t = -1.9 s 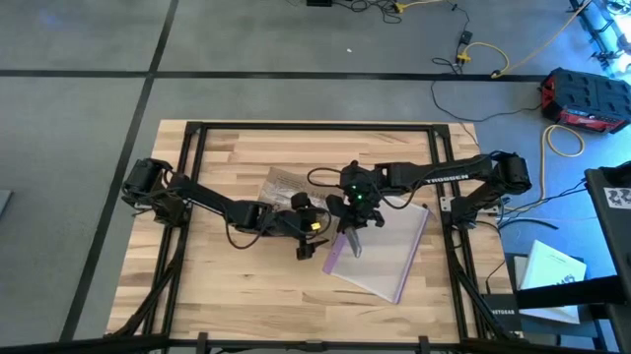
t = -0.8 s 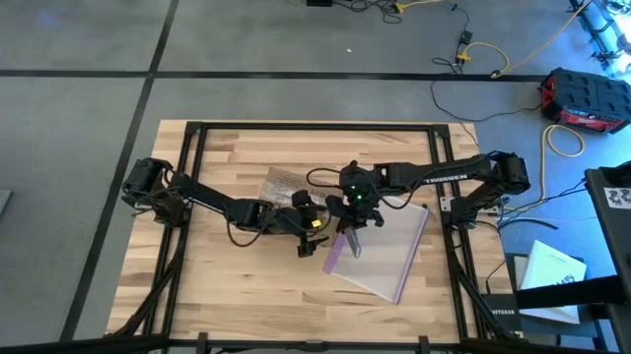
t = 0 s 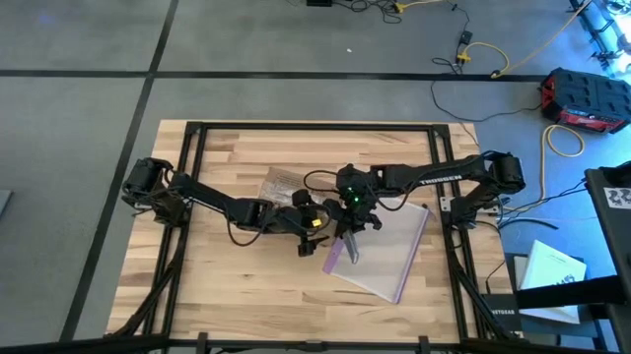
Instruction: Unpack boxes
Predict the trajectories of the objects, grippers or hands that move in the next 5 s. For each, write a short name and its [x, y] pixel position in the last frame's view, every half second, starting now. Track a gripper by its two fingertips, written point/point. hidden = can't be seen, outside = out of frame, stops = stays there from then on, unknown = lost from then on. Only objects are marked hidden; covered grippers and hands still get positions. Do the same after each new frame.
silver utility knife: [349, 243] [349, 243] [349, 243] [349, 243] [349, 242] [346, 240] [346, 238] [351, 236] [355, 234] [364, 234] [389, 241]
robot's right gripper: [336, 237]/[339, 238] [335, 237]/[338, 238] [336, 237]/[339, 238] [337, 240]/[339, 241] [335, 237]/[338, 238] [334, 232]/[336, 232] [333, 229]/[336, 230] [336, 228]/[339, 229] [344, 225]/[347, 224] [353, 222]/[355, 221] [381, 231]/[383, 230]

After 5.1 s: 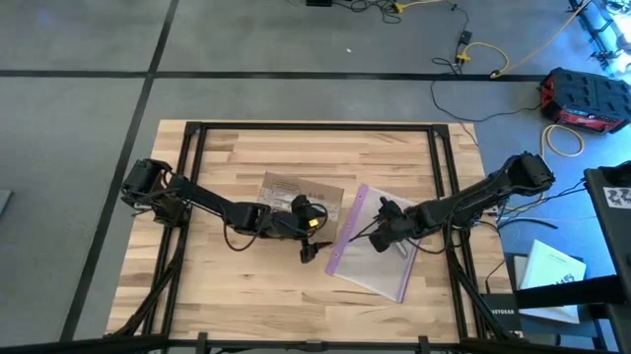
clear pouch with purple edges: [381, 242] [381, 241] [382, 243] [384, 245] [383, 244] [383, 243] [383, 243] [383, 244] [385, 247] [389, 254] [390, 254]
silver utility knife: [394, 243] [394, 242] [401, 244] [404, 244] [399, 241] [392, 237] [392, 237] [392, 238] [397, 241] [410, 247] [356, 207]
robot's left gripper: [328, 216]/[333, 242] [327, 217]/[335, 239] [327, 217]/[335, 239] [327, 217]/[335, 239] [326, 217]/[335, 239] [326, 217]/[335, 239] [326, 217]/[335, 239] [326, 217]/[335, 239] [329, 216]/[337, 239] [291, 185]/[303, 209] [235, 180]/[245, 199]
robot's right gripper: [381, 230]/[383, 229] [378, 231]/[382, 227] [384, 238]/[388, 234] [385, 239]/[389, 235] [383, 234]/[387, 230] [384, 235]/[388, 231] [385, 235]/[389, 231] [384, 239]/[388, 235] [389, 243]/[391, 241] [382, 241]/[384, 238] [335, 207]/[336, 204]

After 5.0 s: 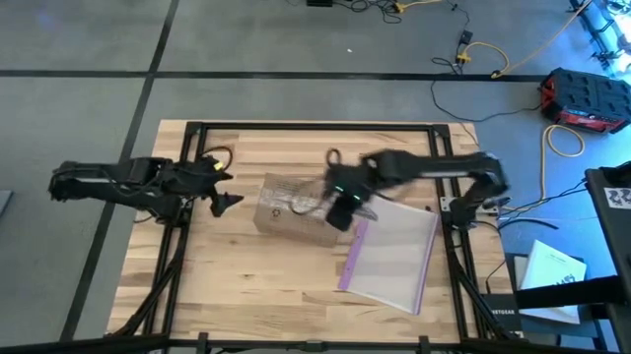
taped cardboard box: [299, 209] [299, 209] [305, 212] [318, 219] [321, 221] [322, 221] stops
silver utility knife: [359, 208] [330, 194] [326, 198] [327, 199] [327, 203] [325, 203] stops
robot's left gripper: [234, 178]/[245, 197] [241, 190]/[249, 209] [266, 193]/[271, 214] [283, 199]/[286, 221] [289, 197]/[286, 224] [293, 193]/[289, 220] [304, 203]/[297, 228] stops
robot's right gripper: [337, 208]/[338, 205] [310, 202]/[311, 199] [306, 202]/[307, 199] [314, 204]/[315, 201] [312, 209]/[313, 206] [307, 210]/[308, 207] [305, 209]/[306, 206] [310, 210]/[311, 207] [307, 210]/[308, 207] [307, 209]/[309, 206] [309, 214]/[310, 211]

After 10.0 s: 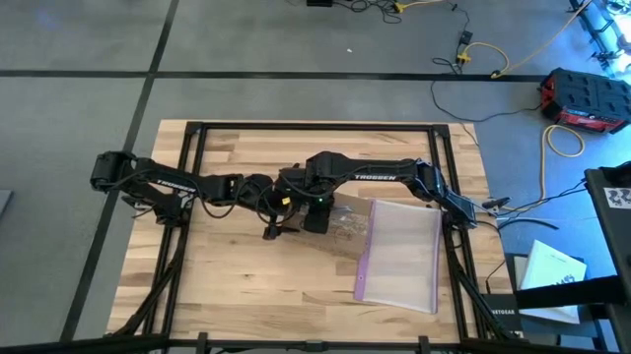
robot's right gripper: [321, 218]/[321, 215] [326, 218]/[327, 215] [326, 219]/[327, 216] [327, 218]/[328, 215] [326, 219]/[327, 215] [328, 219]/[329, 216] [330, 218]/[330, 215] [329, 218]/[330, 215] [329, 218]/[330, 215] [330, 218]/[331, 215] [333, 222]/[334, 219]

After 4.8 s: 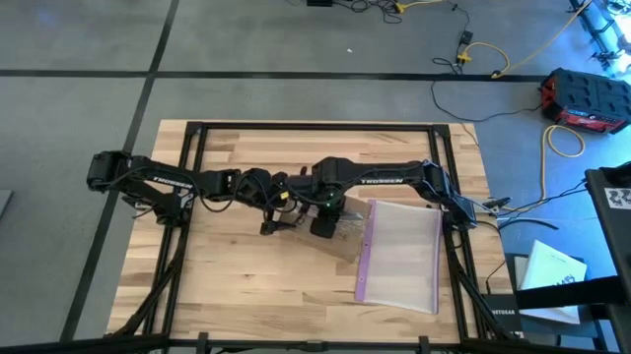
robot's left gripper: [299, 200]/[294, 225] [299, 200]/[294, 225] [299, 200]/[294, 225] [301, 203]/[292, 227] [303, 192]/[293, 215] [309, 201]/[297, 223] [306, 198]/[295, 220] [299, 192]/[288, 214] [292, 181]/[283, 204] [304, 191]/[291, 215] [307, 193]/[291, 214]

